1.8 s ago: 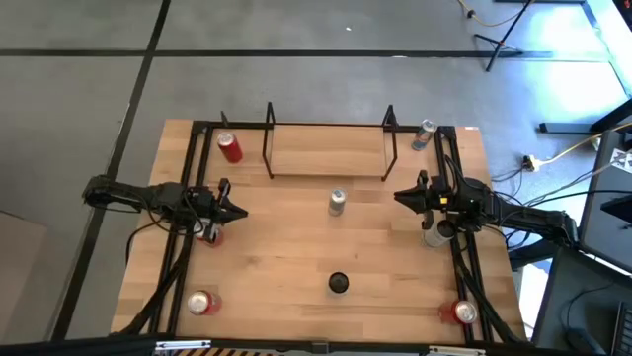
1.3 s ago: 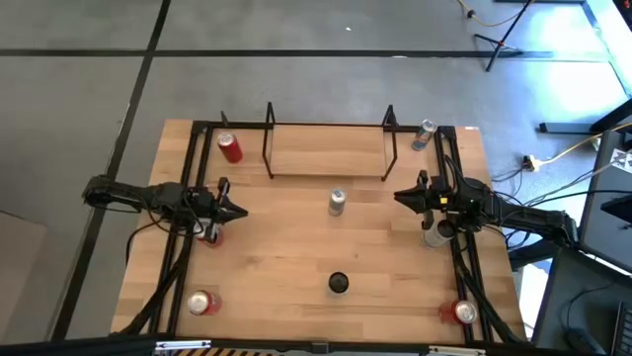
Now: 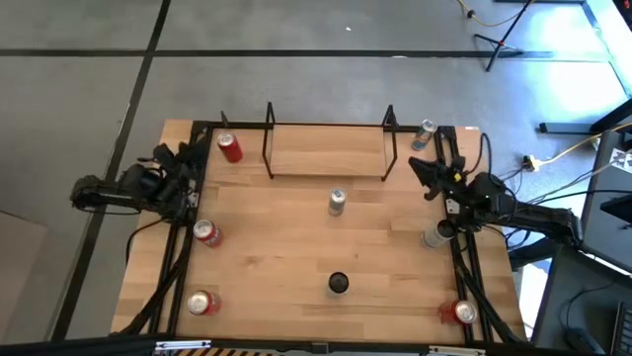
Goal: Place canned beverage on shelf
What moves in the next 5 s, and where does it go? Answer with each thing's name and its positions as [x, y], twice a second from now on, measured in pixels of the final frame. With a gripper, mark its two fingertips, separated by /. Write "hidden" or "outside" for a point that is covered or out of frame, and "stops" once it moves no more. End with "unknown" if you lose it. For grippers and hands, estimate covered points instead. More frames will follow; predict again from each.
red soda can: [230, 147] [230, 147] [230, 147] [230, 147] [230, 147] [230, 147] [230, 147] [230, 147] [230, 145] [232, 134] [247, 109]
robot's left gripper: [212, 134]/[213, 135] [235, 106]/[236, 107] [222, 109]/[234, 110] [226, 111]/[243, 113] [234, 116]/[254, 121] [215, 126]/[238, 130] [215, 132]/[238, 137] [214, 141]/[236, 147] [220, 143]/[235, 148] [217, 134]/[231, 141] [233, 102]/[247, 111]
robot's right gripper: [409, 159]/[409, 158] [401, 134]/[402, 132] [392, 129]/[393, 126] [393, 126]/[395, 124] [392, 127]/[393, 125] [389, 129]/[391, 126] stops

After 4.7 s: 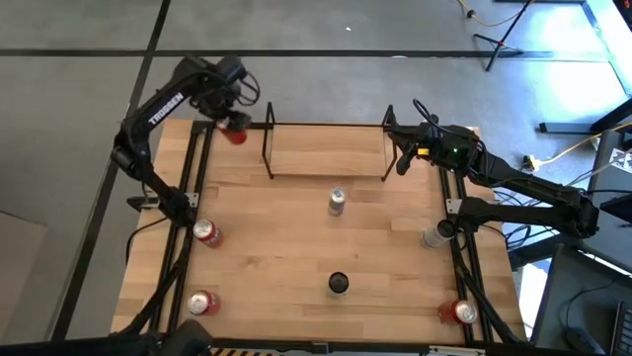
red soda can: [232, 130] [259, 116] [281, 131] [287, 141] stops
robot's left gripper: [222, 121]/[236, 129] [251, 101]/[263, 112] [271, 119]/[279, 132] [281, 131]/[289, 143] [280, 130]/[286, 143] [281, 131]/[286, 144] [281, 132]/[286, 147] [279, 124]/[283, 145] [292, 121]/[299, 144] [292, 145]/[294, 173] [266, 162]/[267, 188]
robot's right gripper: [389, 132]/[391, 130] [389, 132]/[391, 130] [389, 134]/[390, 132] [387, 136]/[389, 134] [384, 139]/[386, 137] [384, 139]/[386, 137] [384, 139]/[386, 137] [384, 139]/[386, 137] [384, 140]/[385, 138] [367, 152]/[368, 147] [336, 193]/[341, 174]

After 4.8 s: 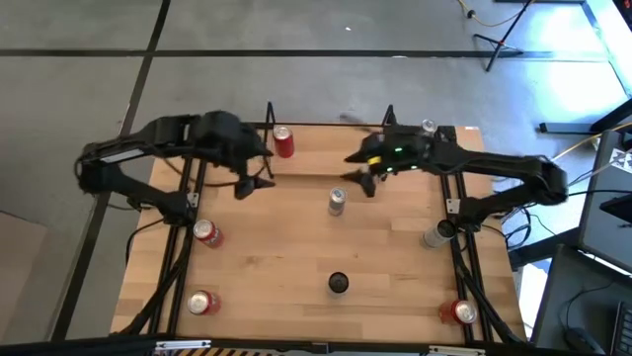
slim silver can: [337, 202] [337, 202] [337, 202] [337, 202] [329, 179] [321, 157] [314, 139] [312, 141] [310, 143] stops
robot's right gripper: [340, 177]/[344, 163] [331, 198]/[338, 178] [332, 206]/[335, 184] [335, 201]/[337, 189] [322, 176]/[326, 164] [311, 138]/[317, 127] [310, 139]/[315, 129] [306, 142]/[311, 133] [307, 142]/[312, 131] stops

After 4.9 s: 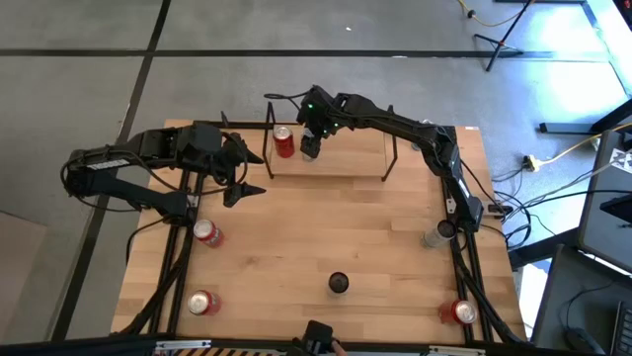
robot's left gripper: [264, 163]/[266, 189] [264, 163]/[266, 189] [264, 161]/[266, 188] [264, 161]/[266, 187] [264, 161]/[266, 187] [267, 159]/[270, 184] [243, 174]/[249, 193] [211, 197]/[224, 214] [214, 241]/[219, 263] [245, 250]/[253, 271] [259, 247]/[270, 267]
robot's right gripper: [302, 142]/[309, 128] [316, 129]/[322, 113] [385, 112]/[396, 100] [425, 118]/[441, 112] [423, 125]/[438, 118] [390, 132]/[402, 122] [362, 156]/[371, 140] [358, 155]/[367, 140] [357, 159]/[365, 143] [400, 243]/[396, 224] [452, 305]/[444, 282]

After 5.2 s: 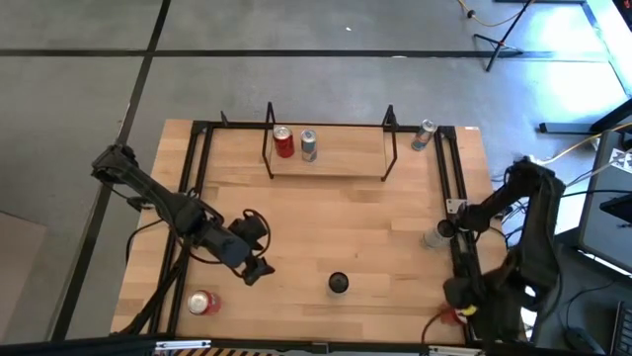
red soda can: [457, 312] [457, 312] [457, 312] [457, 312] [457, 312] [453, 310] [413, 271] [359, 210] [344, 217] stops
robot's left gripper: [264, 250]/[274, 270] [268, 250]/[279, 269] [269, 250]/[280, 269] [269, 249]/[280, 269] [270, 249]/[281, 268] [276, 243]/[287, 262] [276, 246]/[281, 268] [262, 221]/[261, 246] [265, 216]/[264, 241] [269, 216]/[268, 241] [286, 208]/[290, 233]
robot's right gripper: [459, 313]/[452, 290] [465, 325]/[463, 301] [464, 322]/[463, 294] [461, 332]/[458, 304] [464, 322]/[463, 297] [459, 318]/[456, 298] [424, 280]/[418, 260] [370, 218]/[369, 200] [355, 223]/[350, 208] [348, 229]/[341, 205] [369, 233]/[367, 210]

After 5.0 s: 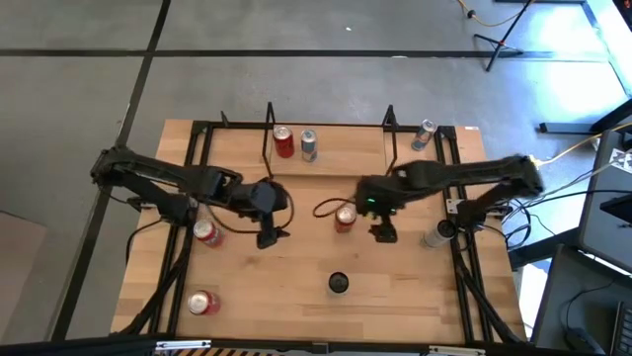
red soda can: [345, 219] [345, 220] [345, 220] [344, 224] [344, 227] [343, 230] [332, 215] [318, 195] [304, 176] [291, 160] [286, 159]
robot's left gripper: [286, 208]/[290, 233] [314, 191]/[327, 209] [326, 190]/[339, 206] [325, 205]/[337, 223] [324, 215]/[332, 234] [339, 212]/[345, 235] [343, 217]/[348, 240] [342, 218]/[347, 233] [308, 175]/[317, 189] [289, 150]/[301, 159] [284, 146]/[297, 154]
robot's right gripper: [369, 233]/[367, 210] [374, 236]/[375, 216] [355, 225]/[361, 204] [354, 225]/[359, 205] [358, 224]/[362, 203] [377, 218]/[380, 197] [382, 214]/[387, 193] [382, 214]/[386, 193] [380, 211]/[385, 190] stops

